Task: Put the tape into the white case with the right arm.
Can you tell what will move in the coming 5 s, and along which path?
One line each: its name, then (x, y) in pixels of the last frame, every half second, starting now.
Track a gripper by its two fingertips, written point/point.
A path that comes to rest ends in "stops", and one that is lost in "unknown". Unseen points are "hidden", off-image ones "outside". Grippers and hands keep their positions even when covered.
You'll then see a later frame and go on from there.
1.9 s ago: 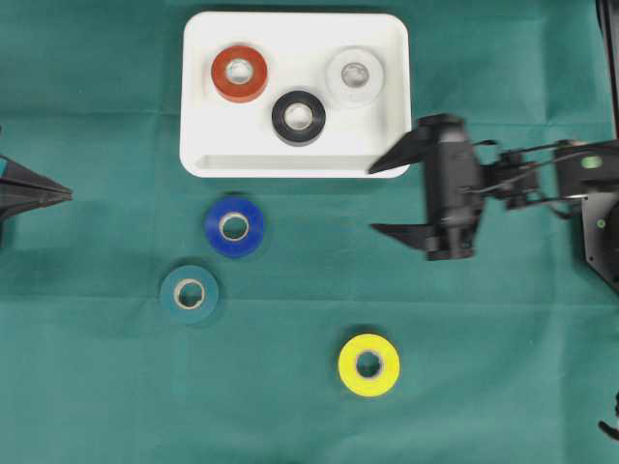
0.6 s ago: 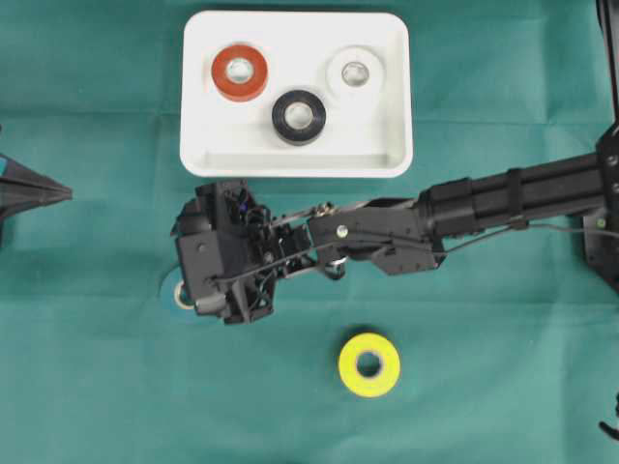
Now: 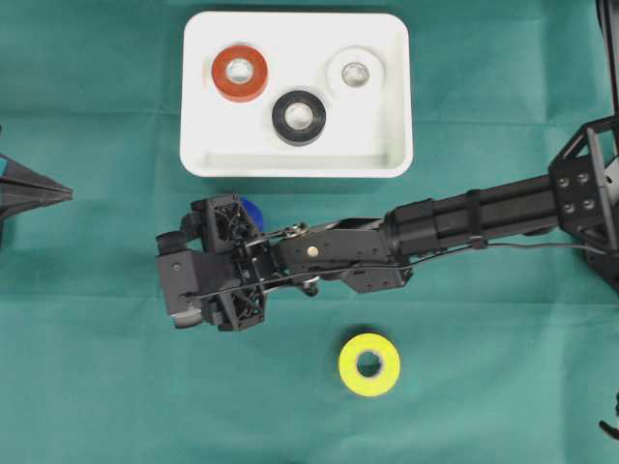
teal tape roll: hidden hidden hidden hidden hidden hidden (190, 138) (231, 129) stops
robot's right gripper: (192, 290)/(189, 240) (187, 287)/(185, 242) (189, 272)/(189, 265) (190, 264)/(189, 258) (178, 259)/(178, 252) (180, 176)/(181, 170) (191, 116)/(193, 110) (239, 108)/(240, 101) (239, 111)/(241, 105) (235, 127)/(248, 78) (295, 129)/(307, 84)

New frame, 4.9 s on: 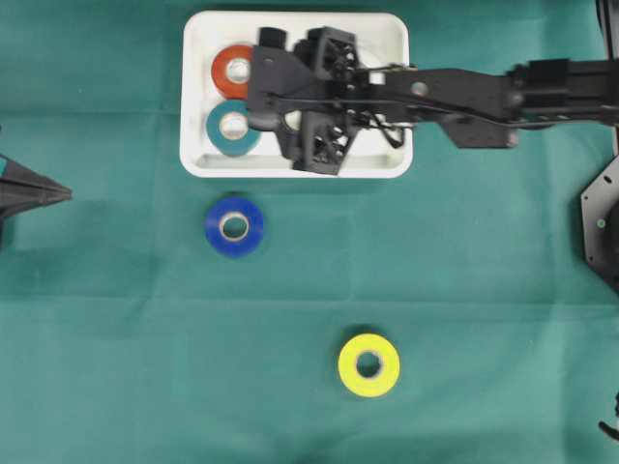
robot's right gripper: (278, 127)/(290, 82) (370, 150)/(380, 104) (455, 177)/(461, 128) (492, 186)/(498, 138) (495, 209)/(496, 160) (512, 279)/(498, 231) (502, 296)/(485, 249) (432, 334)/(412, 288) (378, 369)/(357, 324) (374, 358)/(356, 315) (367, 361)/(350, 319)

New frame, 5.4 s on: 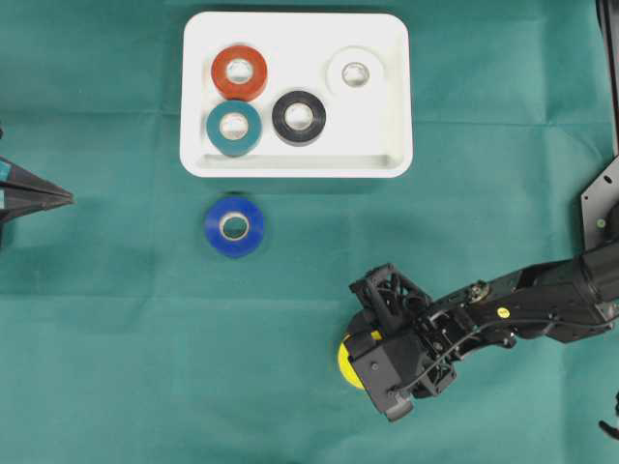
yellow tape roll: (368, 361) (363, 359) (359, 351) (349, 308) (333, 220) (331, 150) (338, 129) (346, 132) (354, 134) stops
robot's right gripper: (361, 346)/(358, 338) (357, 346)/(355, 340) (357, 337)/(355, 331) (345, 297)/(343, 291) (327, 197)/(328, 191) (337, 115)/(339, 109) (353, 105)/(355, 99) (364, 108)/(365, 101) (368, 133)/(379, 86) (424, 149)/(436, 100) (472, 172)/(482, 123)

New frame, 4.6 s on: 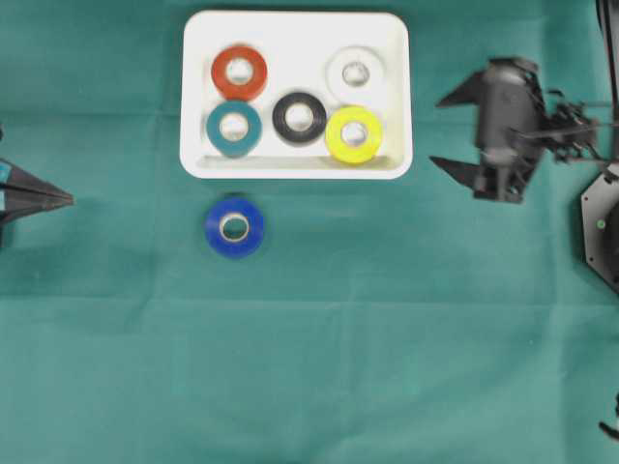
robot's right gripper: (435, 155)/(446, 106) (478, 175)/(488, 126) (492, 187)/(499, 137) (492, 239)/(488, 189) (424, 250)/(418, 199) (309, 264)/(301, 214) (245, 280)/(238, 231) (244, 272)/(239, 225) (237, 274)/(233, 232) (235, 260)/(235, 253) (231, 261)/(231, 254)

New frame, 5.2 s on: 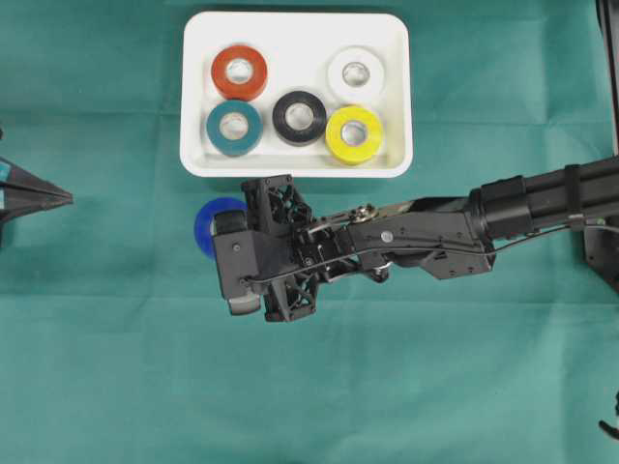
blue tape roll: (225, 228) (233, 170) (241, 113) (252, 61) (274, 38) (281, 40) (289, 47) (298, 65) stops
robot's right gripper: (229, 258)/(229, 250) (229, 223)/(229, 216) (236, 139)/(237, 132) (242, 86)/(244, 79) (267, 61)/(270, 54) (282, 64)/(284, 57) (281, 65)/(285, 56) (277, 84)/(293, 41) (332, 98)/(348, 55) (403, 126)/(418, 81) (470, 139)/(485, 94)

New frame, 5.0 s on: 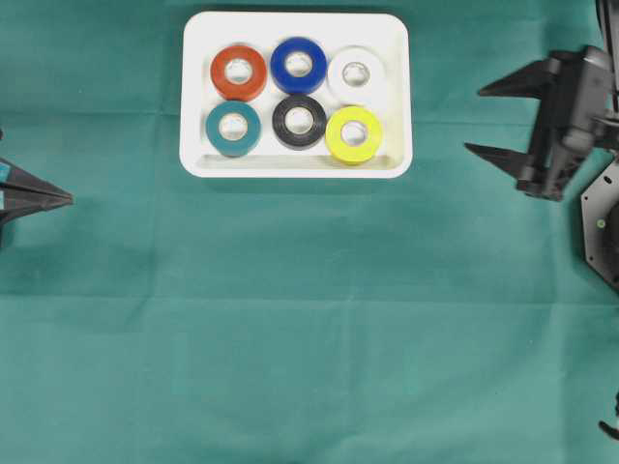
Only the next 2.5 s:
robot's right gripper: (471, 139)/(486, 94) (506, 147)/(522, 104) (502, 196)/(507, 148) (505, 212)/(508, 164) (520, 207)/(522, 158) (522, 215)/(523, 166)

